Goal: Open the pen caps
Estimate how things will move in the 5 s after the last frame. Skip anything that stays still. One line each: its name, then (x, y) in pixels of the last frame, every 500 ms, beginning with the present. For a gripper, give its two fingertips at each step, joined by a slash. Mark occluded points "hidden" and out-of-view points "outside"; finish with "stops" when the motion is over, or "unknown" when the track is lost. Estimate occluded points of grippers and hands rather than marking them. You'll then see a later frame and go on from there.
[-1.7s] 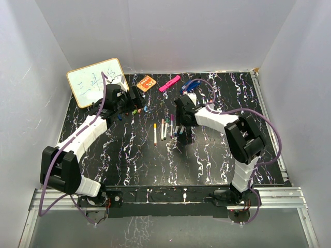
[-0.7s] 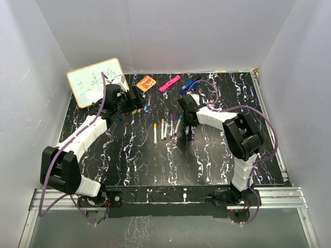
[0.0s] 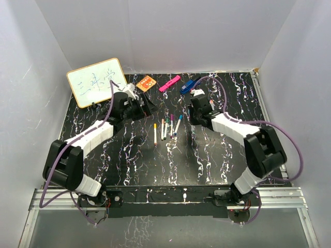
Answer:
white pen with teal tip: (191, 118) (181, 121) (172, 123) (171, 123) (171, 123) (171, 122) (171, 122) (171, 122) (171, 122) hidden hidden
teal pen cap: (189, 110) (178, 113) (168, 116) (168, 116) (167, 115) (167, 115) (167, 115) (167, 115) hidden hidden hidden
robot's left gripper: (147, 113)/(159, 109) (158, 114)/(170, 109) (163, 113)/(174, 109) (166, 112)/(174, 108) (169, 110)/(173, 108) (170, 110)/(172, 109) (169, 110)/(172, 109) (170, 110)/(171, 109) (170, 110)/(171, 109) (170, 110)/(171, 109) (167, 106)/(169, 106)
robot's right gripper: (191, 120)/(193, 120) (178, 118)/(180, 118) (171, 123)/(173, 122) (170, 121)/(172, 120) (168, 119)/(170, 118) (169, 117)/(171, 117) (171, 119)/(172, 119) (171, 120)/(173, 119) (166, 121)/(177, 116) (167, 119)/(171, 117) (166, 117)/(168, 116)

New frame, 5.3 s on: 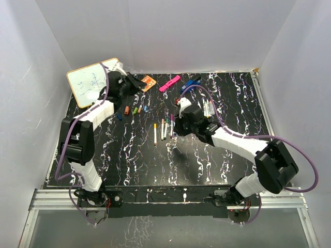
white pen with teal tip: (180, 132) (185, 125) (191, 118) (195, 112) (195, 111) (195, 111) (195, 111) hidden hidden (195, 111) hidden
teal pen cap: hidden hidden hidden hidden hidden (140, 123) (143, 121) (145, 120) stops
robot's left gripper: (146, 85)/(147, 84) (140, 102)/(141, 102) (132, 114)/(134, 113) (127, 122)/(129, 122) (130, 124)/(131, 123) (139, 121)/(141, 121) (142, 119)/(144, 119) (141, 119)/(146, 118) (131, 116)/(143, 113) (126, 107)/(140, 103) (129, 108)/(143, 105)
robot's right gripper: (174, 129)/(177, 128) (183, 113)/(185, 112) (195, 111)/(198, 111) (194, 110)/(196, 109) (194, 108)/(197, 107) (190, 106)/(199, 104) (181, 100)/(191, 99) (173, 114)/(183, 113) (173, 123)/(183, 122) (175, 125)/(184, 125) (179, 126)/(182, 126)

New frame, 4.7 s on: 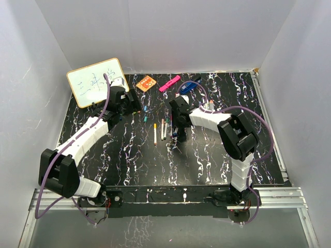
white pen with blue tip: (178, 126) (184, 127) (179, 120) (173, 119) (171, 120) (171, 120) (171, 121) (171, 121) hidden (179, 132) (181, 121)
blue pen cap: hidden hidden (173, 107) (169, 110) (167, 112) hidden hidden hidden hidden hidden hidden
robot's left gripper: (127, 107)/(141, 104) (135, 111)/(148, 107) (152, 113)/(163, 109) (161, 111)/(171, 107) (165, 111)/(172, 108) (168, 109)/(169, 108) (169, 109)/(170, 108) (172, 111)/(173, 110) (170, 112)/(171, 111) (148, 82)/(150, 81) (140, 106)/(142, 105)
robot's right gripper: (176, 126)/(183, 126) (183, 125)/(184, 125) (180, 118)/(182, 118) (172, 121)/(174, 120) (169, 119)/(171, 119) (169, 119)/(171, 119) (164, 122)/(175, 116) (166, 121)/(171, 119) (167, 119)/(169, 118) (174, 131)/(176, 130) (177, 112)/(179, 111)

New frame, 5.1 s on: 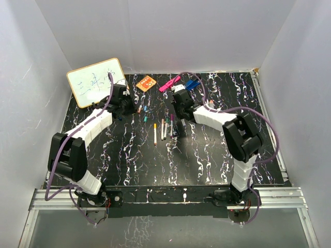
white pen with blue tip: (182, 118) (191, 115) (190, 114) (190, 114) (190, 114) hidden hidden (190, 114) (190, 114) hidden hidden
white pen with purple tip: (172, 126) (172, 126) (172, 126) (172, 126) (172, 126) (172, 126) (172, 126) (172, 126) (173, 126) (176, 124) (172, 116)
purple pen cap: (172, 117) (172, 117) (172, 117) (172, 117) (172, 117) hidden hidden hidden hidden hidden (167, 107)
robot's left gripper: (136, 110)/(138, 109) (133, 116)/(135, 116) (135, 121)/(136, 121) (136, 121)/(138, 121) (138, 119)/(139, 119) (137, 119)/(140, 119) (137, 119)/(141, 119) (123, 107)/(139, 102) (122, 106)/(138, 100) (134, 109)/(148, 104) (153, 115)/(165, 110)
robot's right gripper: (180, 114)/(182, 113) (190, 111)/(192, 110) (189, 108)/(191, 108) (184, 108)/(193, 105) (179, 101)/(189, 99) (169, 117)/(178, 115) (167, 123)/(176, 121) (169, 126)/(178, 125) (172, 127)/(178, 125) (176, 126)/(178, 126) (172, 117)/(174, 116)

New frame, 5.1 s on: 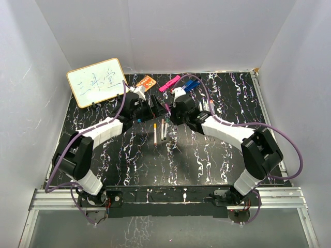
white pen with purple tip: (171, 115) (170, 117) (170, 119) (170, 119) (170, 119) (170, 118) (170, 117) (172, 117) (176, 119) (181, 117) (186, 115)
robot's left gripper: (155, 115)/(167, 111) (159, 113)/(170, 109) (162, 110)/(169, 107) (165, 108)/(167, 107) (166, 107)/(167, 107) (169, 109)/(170, 109) (167, 109)/(169, 108) (149, 79)/(150, 78) (139, 101)/(140, 100) (130, 115)/(132, 114) (130, 122)/(132, 122)
robot's right gripper: (171, 118)/(173, 117) (168, 120)/(170, 119) (167, 120)/(169, 119) (166, 120)/(168, 119) (165, 120)/(170, 118) (163, 120)/(169, 117) (165, 119)/(167, 118) (170, 127)/(172, 126) (173, 114)/(175, 114) (180, 112)/(182, 111) (185, 111)/(187, 110)

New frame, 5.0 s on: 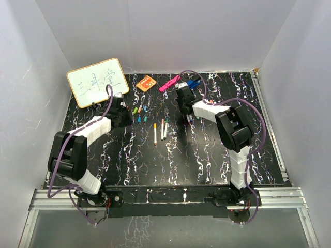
white pen with green cap: (166, 129) (166, 129) (166, 129) (166, 129) (166, 129) (166, 129) (166, 129) (168, 128) (171, 127) (177, 123) (173, 115)
robot's left gripper: (130, 123)/(132, 122) (132, 122)/(133, 122) (132, 119)/(134, 119) (133, 119)/(134, 118) (132, 119)/(135, 118) (127, 113)/(133, 111) (119, 105)/(128, 102) (120, 105)/(129, 102) (128, 107)/(137, 103) (146, 113)/(152, 110) (162, 113)/(168, 110)
robot's right gripper: (185, 111)/(187, 110) (183, 111)/(187, 109) (180, 109)/(189, 106) (171, 108)/(181, 106) (164, 119)/(173, 116) (162, 125)/(171, 123) (164, 126)/(173, 124) (167, 128)/(173, 127) (170, 127)/(173, 126) (176, 122)/(178, 122) (170, 118)/(173, 117)

